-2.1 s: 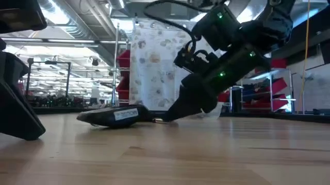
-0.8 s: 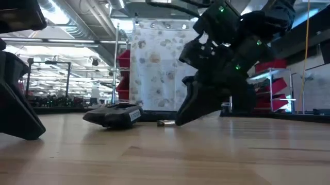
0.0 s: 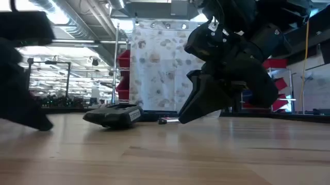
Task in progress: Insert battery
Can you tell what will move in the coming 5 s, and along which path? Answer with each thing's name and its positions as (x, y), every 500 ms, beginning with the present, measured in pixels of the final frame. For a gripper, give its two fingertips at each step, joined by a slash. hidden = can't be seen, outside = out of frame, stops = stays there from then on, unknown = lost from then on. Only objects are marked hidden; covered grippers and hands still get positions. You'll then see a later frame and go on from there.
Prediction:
black computer mouse with white label: (113, 116) (119, 117) (124, 117) stops
small cylindrical battery: (170, 121) (169, 120) (171, 122) (180, 126) (180, 125) (176, 124) (184, 125) (200, 127) (204, 128) (194, 128) (182, 128)
left gripper: (46, 129)/(52, 126) (82, 130)/(87, 126) (104, 131)/(110, 127) (83, 133)/(88, 128) (79, 132)/(84, 127) (79, 132)/(85, 126) (79, 132)/(85, 126) (79, 132)/(85, 126) (75, 133)/(81, 127) (76, 130)/(82, 124) (79, 126)/(84, 121)
right gripper: (182, 123)/(178, 118) (181, 122)/(178, 118) (183, 123)/(179, 119) (192, 128)/(186, 122) (190, 122)/(182, 113) (172, 107)/(166, 101) (177, 126)/(168, 123) (229, 136)/(204, 134) (250, 139)/(235, 133) (228, 137)/(219, 131) (197, 136)/(193, 129)

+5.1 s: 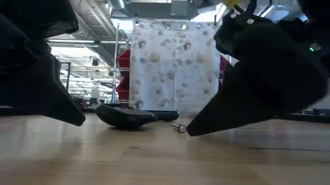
black computer mouse with white label: (126, 116) (126, 116) (125, 116) (125, 116) (127, 116) (123, 116) (133, 117) (146, 117) (146, 117) (155, 117) (149, 118)
small cylindrical battery: (179, 128) (163, 125) (179, 125) (147, 103) (128, 100) (131, 99) (137, 94) (143, 103) (141, 107) hidden hidden
left gripper: (79, 125)/(85, 120) (80, 125)/(85, 119) (68, 118)/(72, 114) (79, 113)/(85, 109) (90, 117)/(95, 114) (99, 122)/(106, 117) (106, 126)/(114, 121) (106, 131)/(114, 125) (81, 118)/(87, 114) (108, 123)/(114, 117) (121, 127)/(128, 121)
right gripper: (191, 135)/(187, 129) (168, 131)/(164, 126) (189, 130)/(185, 126) (159, 107)/(154, 102) (141, 102)/(136, 98) (142, 100)/(138, 96) (148, 94)/(144, 90) (156, 102)/(151, 97) (153, 109)/(148, 105) (154, 111)/(149, 107) (146, 111)/(140, 108)

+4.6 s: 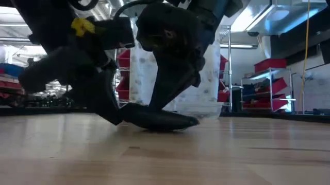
black computer mouse with white label: (157, 118) (147, 118) (148, 118) (154, 118) (153, 118) (151, 118) (155, 118) (157, 118) (158, 118) (167, 118) (168, 118)
small cylindrical battery: hidden hidden hidden (143, 107) (144, 107) (143, 107) (146, 107) (148, 107) (150, 107) (159, 107) (165, 108)
left gripper: (117, 124)/(123, 119) (123, 128)/(129, 121) (121, 130)/(127, 124) (115, 131)/(121, 126) (103, 130)/(108, 125) (97, 116)/(102, 113) (113, 113)/(118, 109) (117, 114)/(123, 110) (117, 115)/(123, 110) (126, 113)/(131, 109) (129, 112)/(134, 108)
right gripper: (154, 111)/(149, 108) (143, 111)/(138, 107) (143, 109)/(137, 105) (154, 103)/(146, 97) (153, 99)/(148, 94) (156, 109)/(152, 105) (156, 111)/(151, 108) (158, 108)/(154, 105) (162, 105)/(158, 101) (165, 103)/(161, 100) (179, 100)/(175, 97)

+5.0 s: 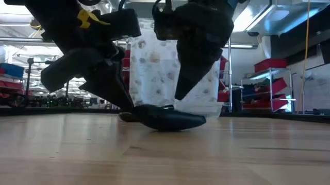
black computer mouse with white label: (168, 118) (165, 117) (163, 117) (164, 117) (167, 118) (171, 117) (172, 117) (173, 117) (175, 117) (177, 118) (179, 119)
left gripper: (129, 112)/(134, 108) (128, 111)/(133, 107) (150, 93)/(154, 89) (158, 96)/(162, 92) (150, 105)/(154, 102) (146, 111)/(150, 108) (152, 98)/(155, 94) (159, 98)/(163, 95) (167, 104)/(171, 100) (175, 109)/(179, 106) (180, 107)/(185, 103)
right gripper: (179, 100)/(175, 97) (174, 108)/(170, 105) (176, 113)/(172, 109) (177, 112)/(172, 109) (179, 110)/(174, 107) (180, 108)/(175, 105) (194, 93)/(189, 90) (195, 96)/(189, 92) (191, 104)/(186, 100) (187, 112)/(182, 108) (187, 109)/(181, 105)

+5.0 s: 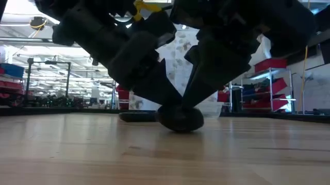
left gripper: (180, 107)/(185, 103) (185, 110)/(189, 107) (182, 110)/(187, 106) (175, 102)/(180, 97) (157, 91)/(162, 85) (136, 79)/(141, 73) (116, 68)/(121, 61) (104, 72)/(109, 66) (121, 95)/(126, 89) (146, 130)/(152, 125) (156, 119)/(161, 114)
right gripper: (187, 109)/(181, 105) (196, 94)/(190, 89) (195, 96)/(189, 92) (187, 91)/(182, 86) (179, 71)/(174, 66) (171, 48)/(166, 43) (163, 26)/(158, 20) (232, 26)/(225, 21) (206, 72)/(202, 58) (181, 139)/(173, 114) (194, 137)/(186, 107)

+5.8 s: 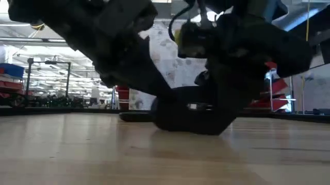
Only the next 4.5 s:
black computer mouse with white label: (191, 110) (197, 118) (199, 121) stops
left gripper: (171, 101)/(176, 96) (168, 91)/(173, 86) (128, 36)/(134, 30) (114, 26)/(119, 21) (104, 33)/(107, 29) (88, 44)/(90, 41) (87, 48)/(89, 44) stops
right gripper: (214, 133)/(207, 95) (234, 120)/(224, 108) (258, 83)/(249, 83) (273, 51)/(267, 50) (278, 32)/(275, 28) (263, 46)/(266, 40) (259, 48)/(266, 40) stops

